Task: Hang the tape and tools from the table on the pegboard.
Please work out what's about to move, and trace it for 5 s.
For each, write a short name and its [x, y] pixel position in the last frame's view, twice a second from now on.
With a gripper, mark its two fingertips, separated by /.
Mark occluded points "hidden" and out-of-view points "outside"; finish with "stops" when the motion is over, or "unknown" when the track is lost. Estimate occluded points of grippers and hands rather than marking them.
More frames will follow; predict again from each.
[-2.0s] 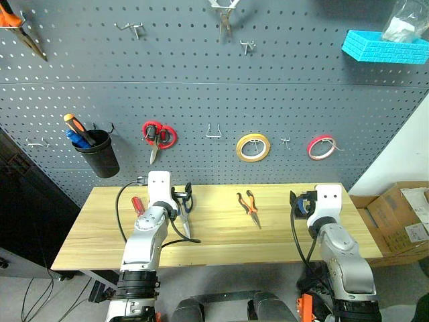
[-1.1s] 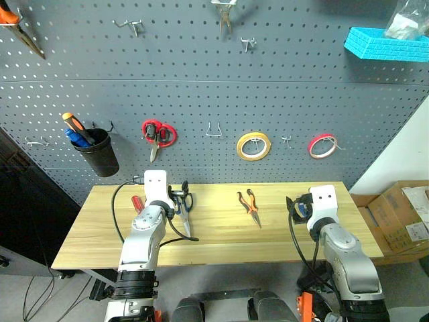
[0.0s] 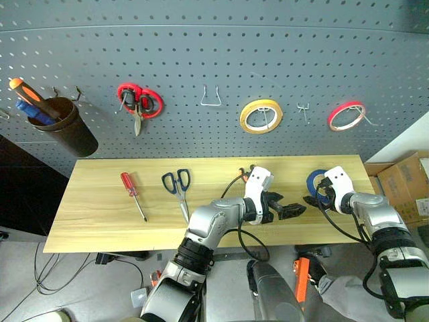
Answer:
blue tape roll: [323, 186] [324, 186] [325, 187] [317, 170] [303, 154] [289, 144] [290, 147] [289, 145] [293, 141] [302, 132] [305, 128]
orange and black pliers: [255, 186] [255, 185] [255, 184] [254, 189] [252, 197] [251, 203] [251, 203] [251, 203] [253, 198] [258, 192] [260, 188]
blue-handled scissors: [179, 192] [178, 192] [178, 192] [180, 197] [183, 203] [185, 209] [186, 209] [186, 209] [185, 203] [184, 196] [183, 193]
red-handled screwdriver: [133, 195] [132, 195] [132, 195] [134, 200] [138, 206] [141, 211] [142, 211] [142, 211] [141, 205] [141, 197] [140, 193]
left gripper: [283, 196]/[306, 208] [280, 191]/[303, 203] [276, 187]/[299, 198] [262, 176]/[285, 186] [251, 167]/[274, 176] [242, 160]/[265, 168] [243, 157]/[266, 165] [239, 160]/[262, 168] [225, 180]/[248, 186] [212, 201]/[234, 204] [211, 208]/[233, 210]
right gripper: [304, 198]/[326, 184] [307, 197]/[322, 187] [311, 195]/[319, 191] [300, 184]/[307, 180] [285, 169]/[292, 164] [271, 161]/[279, 154] [273, 158]/[296, 146] [270, 176]/[296, 162] [264, 194]/[286, 181] [256, 194]/[277, 184] [255, 193]/[271, 184]

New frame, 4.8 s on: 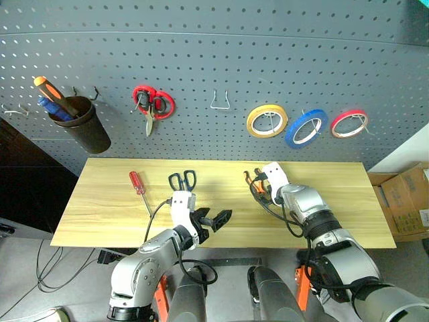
blue tape roll: [306, 129] [304, 128] [307, 128] [310, 129] [305, 128] [308, 129] [307, 128] [308, 140] [307, 148] [305, 151] [304, 151]
orange and black pliers: [259, 189] [260, 186] [266, 188] [269, 191] [268, 191] [269, 192] [263, 201] [247, 122] [234, 78] [231, 92] [239, 106]
blue-handled scissors: [184, 193] [183, 193] [184, 192] [185, 192] [182, 193] [184, 192] [183, 192] [188, 199] [192, 203] stops
red-handled screwdriver: [141, 193] [139, 193] [140, 192] [141, 192] [138, 193] [140, 193] [139, 193] [147, 198] [152, 202] stops
left gripper: [210, 209]/[232, 211] [212, 208]/[234, 210] [214, 203]/[236, 205] [216, 200]/[238, 202] [217, 202]/[239, 204] [217, 203]/[239, 205] [212, 192]/[234, 195] [189, 159]/[213, 160] [181, 134]/[205, 134] [194, 128]/[218, 128] [202, 130]/[225, 131]
right gripper: [253, 194]/[272, 184] [257, 191]/[269, 184] [263, 193]/[271, 188] [267, 197]/[275, 191] [266, 197]/[273, 191] [267, 197]/[274, 191] [259, 207]/[269, 199] [239, 130]/[256, 123] [224, 84]/[243, 79] [222, 96]/[239, 93] [232, 111]/[249, 108]

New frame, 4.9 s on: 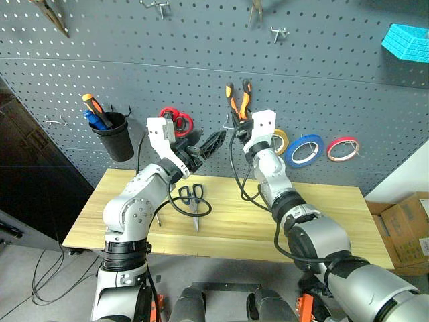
blue tape roll: [304, 151] [307, 152] [311, 154] [315, 151] [328, 142] [338, 137] stops
orange and black pliers: [239, 108] [240, 98] [240, 89] [237, 71] [245, 64] [254, 65] [259, 48] [265, 21] [265, 55] [261, 78] [263, 84]
blue-handled scissors: [192, 205] [195, 204] [197, 204] [198, 201] [204, 190] [209, 183] stops
red-handled screwdriver: [153, 203] [156, 202] [159, 201] [160, 197] [164, 184] [169, 177] stops
left gripper: [202, 130]/[226, 131] [198, 132]/[222, 132] [194, 133]/[219, 134] [188, 130]/[214, 130] [173, 136]/[200, 136] [171, 140]/[198, 140] [178, 136]/[204, 136] stops
right gripper: [233, 113]/[249, 110] [232, 102]/[248, 100] [231, 92]/[248, 89] [227, 75]/[245, 73] [233, 68]/[253, 66] [243, 69]/[263, 66] [248, 52]/[269, 49] [252, 25]/[276, 22] [253, 59]/[275, 56] [250, 83]/[271, 79] [241, 96]/[272, 90]

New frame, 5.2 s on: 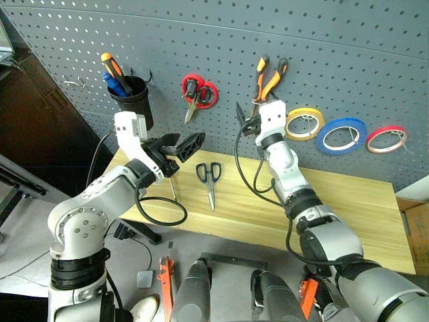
blue tape roll: [341, 136] [350, 140] [338, 137] [326, 138] [320, 137] [320, 133] [320, 131] stops
orange and black pliers: [266, 85] [276, 89] [265, 95] [256, 102] [251, 102] [250, 99] [248, 96] [246, 95] stops
blue-handled scissors: [209, 183] [212, 184] [205, 187] [201, 191] [199, 192] [197, 191] [196, 189] [195, 189] [192, 187] [190, 185] [177, 167]
red-handled screwdriver: [170, 177] [173, 178] [163, 182] [158, 187] [156, 188] [155, 187] [154, 186] [152, 186] stops
left gripper: [180, 134]/[205, 133] [186, 129]/[210, 128] [193, 125]/[217, 124] [191, 149]/[215, 150] [183, 180]/[212, 182] [182, 193]/[212, 196] [185, 194]/[213, 198] [187, 195]/[211, 198] [188, 196]/[203, 199] [188, 197]/[195, 198] [175, 184]/[180, 184]
right gripper: [237, 102]/[273, 94] [243, 104]/[282, 99] [257, 116]/[292, 109] [245, 156]/[276, 140] [243, 193]/[257, 164] [249, 207]/[255, 177] [252, 211]/[255, 181] [257, 211]/[261, 183] [257, 206]/[261, 178] [254, 200]/[259, 173] [246, 191]/[256, 164]

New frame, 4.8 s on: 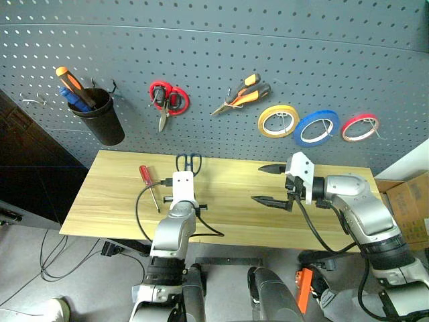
blue-handled scissors: [188, 178] [161, 152] [151, 137] [153, 130] [157, 125] [165, 123] [171, 122] [173, 119] [172, 116] [169, 113] [169, 112]
left gripper: [186, 191]/[190, 191] [160, 174]/[164, 174] [150, 164]/[155, 164] [151, 158]/[157, 158] [155, 154]/[161, 154] [162, 152]/[168, 152] [165, 150]/[175, 151] [160, 147]/[183, 149] [141, 155]/[176, 158] [123, 171]/[158, 173] [128, 179]/[156, 178]
right gripper: [251, 197]/[257, 168] [238, 183]/[253, 156] [233, 176]/[252, 149] [233, 172]/[253, 145] [234, 170]/[255, 144] [236, 169]/[258, 144] [237, 167]/[260, 143] [239, 167]/[263, 143] [233, 175]/[254, 151] [218, 190]/[233, 163] [214, 196]/[224, 168]

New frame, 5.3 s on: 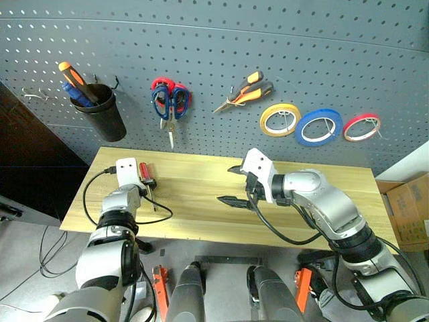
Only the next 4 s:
blue tape roll: [318, 127] [316, 124] [317, 125] [318, 138] [321, 148] [319, 151] [316, 152] [314, 152] [312, 152]
orange and black pliers: [245, 92] [241, 89] [243, 90] [249, 104] [257, 113] [256, 117] [254, 119] stops
blue-handled scissors: [170, 112] [162, 108] [162, 108] [176, 119] [191, 124] [192, 129] stops
red-handled screwdriver: [147, 184] [150, 183] [166, 181] [123, 137] [112, 93] [121, 79] [124, 94] [133, 105] [139, 111]
left gripper: [131, 182]/[153, 180] [147, 181]/[152, 180] [163, 179]/[168, 179] [120, 139]/[126, 139] [110, 97]/[116, 97] [119, 83]/[126, 82] [115, 91]/[129, 90] [111, 95]/[138, 92] [107, 93]/[148, 89]
right gripper: [217, 198]/[227, 170] [224, 196]/[235, 170] [223, 187]/[238, 162] [207, 154]/[227, 133] [200, 128]/[223, 108] [205, 112]/[233, 95] [209, 122]/[236, 103] [210, 131]/[237, 111] [216, 139]/[241, 117]

